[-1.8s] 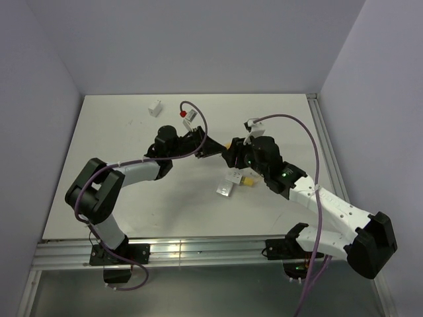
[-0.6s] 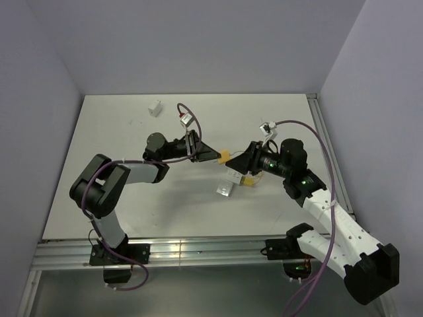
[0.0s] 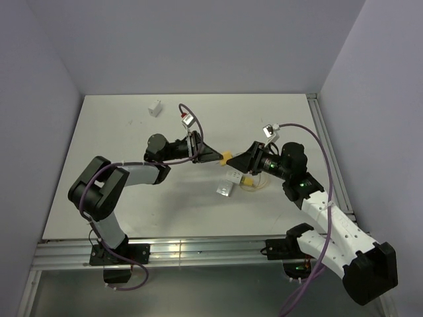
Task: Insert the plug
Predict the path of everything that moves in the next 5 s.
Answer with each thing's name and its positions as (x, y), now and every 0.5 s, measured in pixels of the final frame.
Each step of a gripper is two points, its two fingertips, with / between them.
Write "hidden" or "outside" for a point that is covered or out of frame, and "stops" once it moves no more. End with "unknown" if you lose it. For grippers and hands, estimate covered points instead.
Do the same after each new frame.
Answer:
yellow plug: (226, 158) (238, 160) (250, 163) (264, 176) (262, 177) (260, 175) (257, 174) stops
coiled yellow cable: (254, 178) (257, 180) (262, 184) (277, 204) (278, 205) (276, 204) (274, 201) (272, 199) stops
robot's left gripper: (223, 157)/(223, 157) (225, 159)/(225, 158) (216, 151)/(224, 153) (220, 163)/(228, 166) (225, 167)/(231, 170) (228, 168)/(232, 169) (231, 166)/(231, 166) (228, 167)/(232, 167) (231, 165)/(235, 166) (236, 174)/(238, 176) (237, 171)/(240, 170)
robot's right gripper: (227, 161)/(232, 161) (228, 159)/(230, 159) (252, 164)/(256, 165) (263, 176)/(269, 177) (260, 176)/(266, 178) (259, 175)/(264, 177) (256, 174)/(261, 176) stops

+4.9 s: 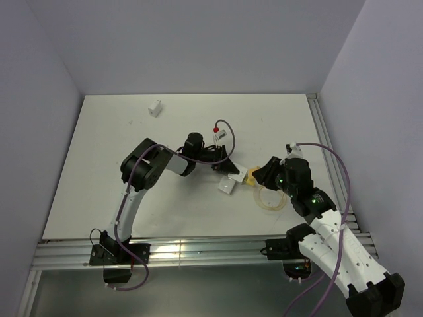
yellow plug: (254, 174) (260, 170) (266, 167) (266, 164) (264, 162) (262, 159) (261, 158) (260, 158) stops
white socket cube with attached adapters: (235, 179) (244, 175) (252, 172) (255, 171) (253, 171) stops
coiled yellow cable: (270, 197) (274, 196) (278, 194) (279, 192) (278, 188) (276, 184) (276, 182) (276, 182) (276, 181) stops
robot's left gripper: (236, 172)/(239, 172) (247, 164)/(252, 162) (253, 162)/(258, 160) (253, 161)/(260, 158) (249, 161)/(254, 159) (249, 162)/(253, 160) stops
robot's right gripper: (254, 173)/(260, 174) (265, 171)/(271, 174) (267, 167)/(273, 169) (268, 161)/(274, 163) (266, 160)/(272, 162) (261, 157)/(267, 160) (260, 155)/(266, 157) (259, 156)/(265, 157) (259, 157)/(265, 159) stops

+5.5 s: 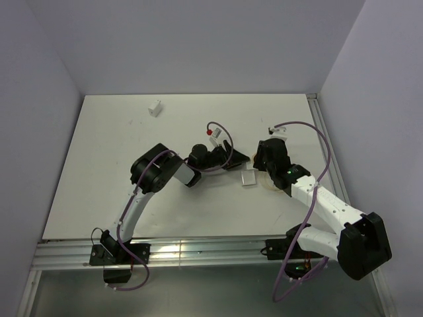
white socket cube with attached adapters: (250, 172) (250, 172) (250, 171) (249, 171) (247, 169) (244, 167) (242, 164) stops
coiled yellow cable: (274, 179) (274, 179) (274, 179) (274, 179) (273, 173) (268, 167) (266, 167) (267, 168) (265, 166) (263, 161) (263, 166)
robot's left gripper: (244, 162)/(249, 158) (242, 161)/(246, 158) (243, 161)/(247, 157) (244, 160)/(248, 157) (244, 160)/(248, 156) (239, 157)/(244, 154) (238, 154)/(242, 152) stops
robot's right gripper: (256, 158)/(263, 159) (256, 158)/(262, 159) (256, 158)/(262, 159) (256, 158)/(263, 159) (253, 158)/(260, 158) (247, 160)/(254, 161) (247, 156)/(253, 157) (245, 154)/(251, 155) (244, 153)/(251, 153) (243, 152)/(249, 152) (237, 156)/(251, 158)

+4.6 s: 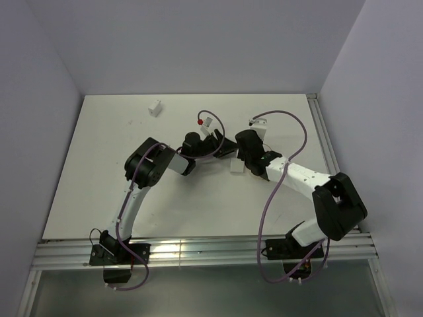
white socket cube with attached adapters: (239, 159) (241, 163) (242, 167) (244, 171) stops
white charger plug: (155, 108) (155, 108) (155, 108) (155, 108) (155, 108) (155, 108) (155, 108) (155, 108) (155, 108) (156, 110) (168, 112)
coiled yellow cable: (262, 160) (263, 169) (264, 177) (266, 183) stops
robot's left gripper: (236, 150)/(240, 147) (238, 155)/(242, 152) (238, 158)/(242, 155) (238, 161)/(243, 159) (230, 163)/(238, 159) (180, 112)/(197, 105) (141, 113)/(159, 108) (144, 112)/(160, 109) (148, 109)/(161, 107) (152, 108)/(158, 107) (158, 115)/(164, 113)
robot's right gripper: (243, 151)/(249, 152) (235, 158)/(251, 160) (242, 159)/(259, 162) (248, 168)/(265, 171) (249, 168)/(266, 171) (246, 169)/(262, 171) (239, 171)/(255, 171) (241, 170)/(257, 170) (241, 172)/(256, 171) (241, 171)/(256, 171) (248, 173)/(261, 175)

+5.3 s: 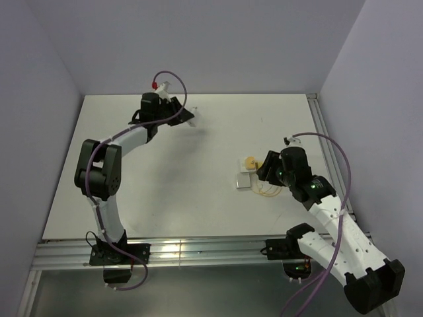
white charger plug: (192, 117) (205, 150) (216, 166) (221, 173) (221, 170) (222, 165) (226, 170) (227, 171) (226, 171) (225, 168) (226, 163)
robot's left gripper: (187, 117)/(192, 116) (199, 153)/(200, 150) (211, 163)/(213, 164) (215, 172)/(218, 175) (212, 164)/(218, 169) (215, 163)/(222, 169) (222, 171)/(228, 177) (227, 171)/(232, 177) (218, 164)/(232, 179) (171, 134)/(192, 147) (204, 162)/(212, 166)
robot's right gripper: (258, 171)/(270, 174) (257, 167)/(269, 169) (238, 173)/(247, 169) (235, 179)/(242, 176) (233, 175)/(240, 182) (231, 157)/(240, 166) (229, 161)/(239, 170) (228, 168)/(233, 173) (226, 170)/(230, 173) (226, 164)/(229, 165) (231, 162)/(233, 160)

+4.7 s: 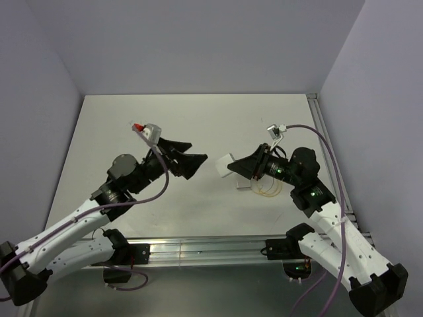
robot's left gripper: (190, 144)/(205, 154) (209, 161)/(214, 166) (218, 162)/(220, 164) (221, 162)/(221, 163) (223, 163)/(222, 163) (221, 159)/(220, 159) (203, 152)/(207, 152) (198, 159)/(202, 158) (198, 160)/(201, 160) stops
robot's right gripper: (229, 164)/(231, 163) (231, 161)/(233, 159) (231, 161)/(232, 159) (229, 162)/(231, 160) (227, 163)/(229, 161) (227, 160)/(233, 157) (250, 135)/(267, 140) (241, 149)/(261, 152) (234, 147)/(255, 147) (236, 158)/(257, 156) (237, 161)/(255, 159)

